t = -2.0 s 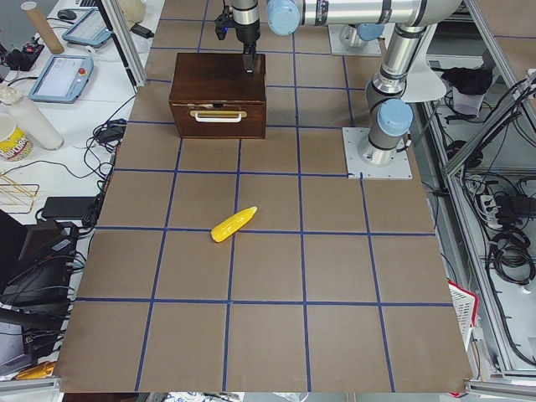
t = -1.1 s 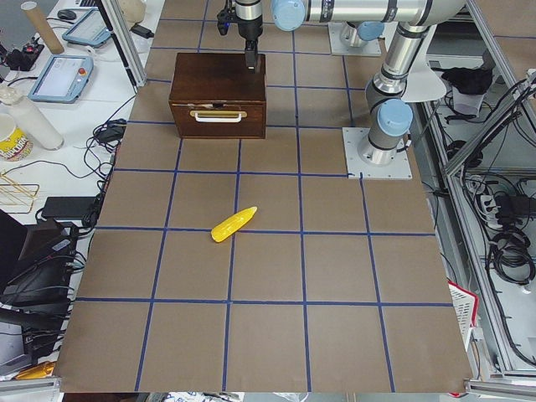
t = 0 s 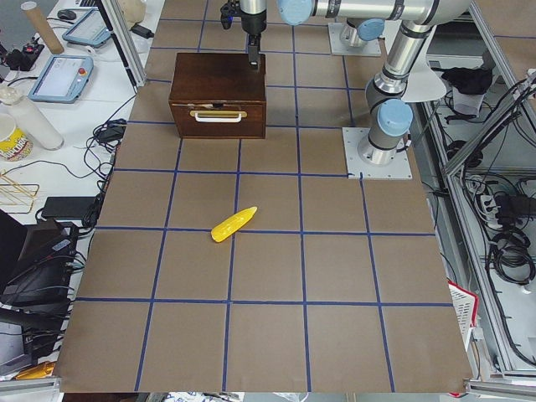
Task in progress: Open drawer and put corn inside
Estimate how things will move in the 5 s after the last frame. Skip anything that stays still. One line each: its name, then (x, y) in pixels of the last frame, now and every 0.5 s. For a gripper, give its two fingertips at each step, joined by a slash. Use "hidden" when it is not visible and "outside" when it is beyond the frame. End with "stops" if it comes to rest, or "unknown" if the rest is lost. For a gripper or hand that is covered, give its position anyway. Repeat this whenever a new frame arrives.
robot's left gripper: (254, 69)/(257, 51) (254, 69)/(256, 52) (252, 75)/(253, 57) (242, 94)/(244, 74) (228, 115)/(232, 94) (218, 126)/(221, 104) (212, 130)/(215, 108) (211, 136)/(214, 113) (213, 136)/(215, 113) (217, 138)/(219, 115) (218, 140)/(220, 117)

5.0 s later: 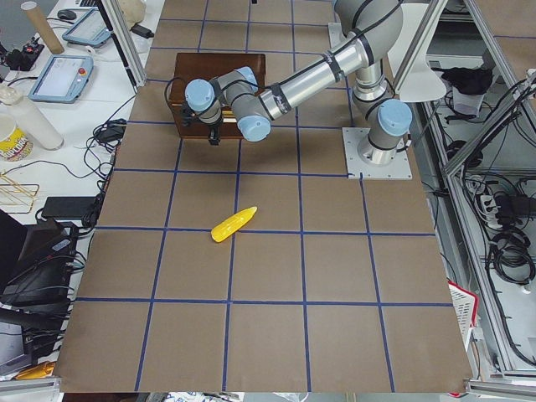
robot's left gripper: (218, 140)/(220, 117) (219, 141)/(220, 119) (219, 143)/(221, 121) (219, 144)/(221, 122) (219, 144)/(221, 122) (218, 149)/(220, 127) (219, 154)/(221, 131) (219, 157)/(222, 134) stops

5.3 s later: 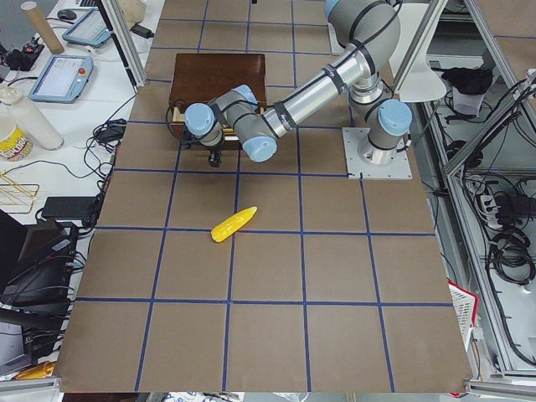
robot's left gripper: (219, 161)/(222, 138) (220, 165)/(223, 142) (219, 167)/(223, 144) (219, 171)/(223, 147) (221, 176)/(225, 152) (221, 177)/(224, 152) (232, 198)/(228, 174) (240, 210)/(232, 187) (239, 224)/(230, 202) (240, 229)/(231, 208) (237, 234)/(229, 215)

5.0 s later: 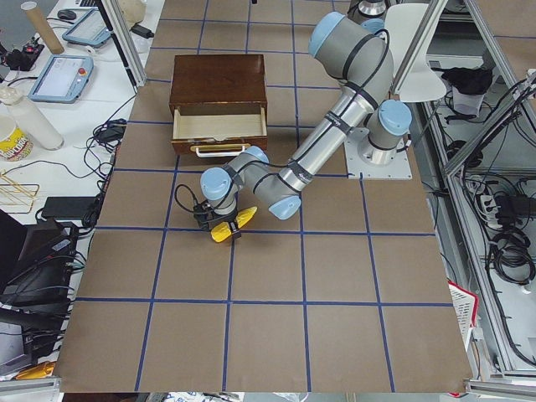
yellow corn cob: (233, 224) (227, 213) (222, 202) (216, 186) (212, 140) (216, 124) (217, 115) (214, 124) stops
robot's left gripper: (237, 234)/(229, 215) (231, 231)/(228, 222) (222, 221)/(219, 211) (212, 185)/(210, 177) (208, 148)/(208, 141) (210, 119)/(211, 112) (215, 121)/(216, 114) (210, 129)/(211, 123) (212, 131)/(213, 126) (212, 134)/(214, 118) (214, 127)/(215, 106)

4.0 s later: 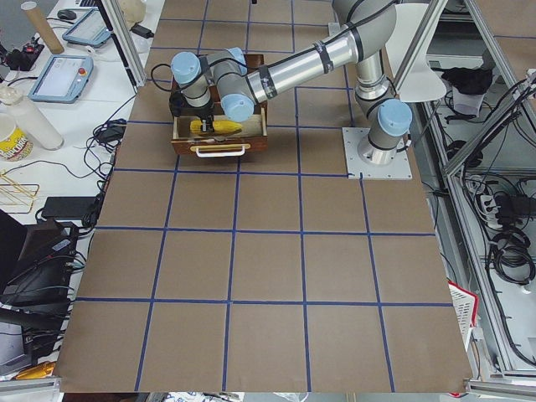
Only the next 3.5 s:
robot's left gripper: (212, 131)/(213, 126) (212, 134)/(214, 118) (214, 127)/(215, 106) (217, 111)/(219, 90) (225, 87)/(229, 69) (241, 81)/(245, 63) (246, 73)/(250, 56) (245, 71)/(250, 54)

